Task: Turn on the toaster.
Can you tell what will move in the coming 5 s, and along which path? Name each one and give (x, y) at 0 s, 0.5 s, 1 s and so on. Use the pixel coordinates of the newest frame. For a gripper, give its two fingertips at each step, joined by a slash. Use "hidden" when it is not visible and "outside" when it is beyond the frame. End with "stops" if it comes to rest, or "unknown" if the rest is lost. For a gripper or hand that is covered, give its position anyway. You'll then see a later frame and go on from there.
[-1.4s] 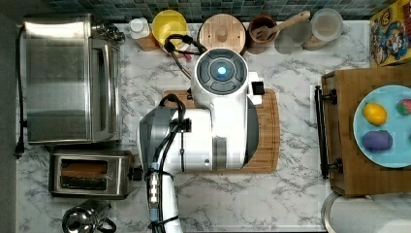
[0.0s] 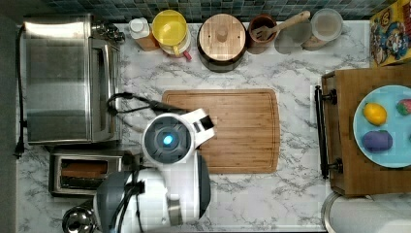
gripper: (175, 142)/(169, 140) (156, 155)/(150, 155) (148, 171)/(141, 171) (140, 180)/(134, 180) (140, 173)/(134, 173) (140, 175)/(135, 175) (142, 174)/(137, 174) (146, 172)/(140, 172) (147, 169)/(142, 169) stops

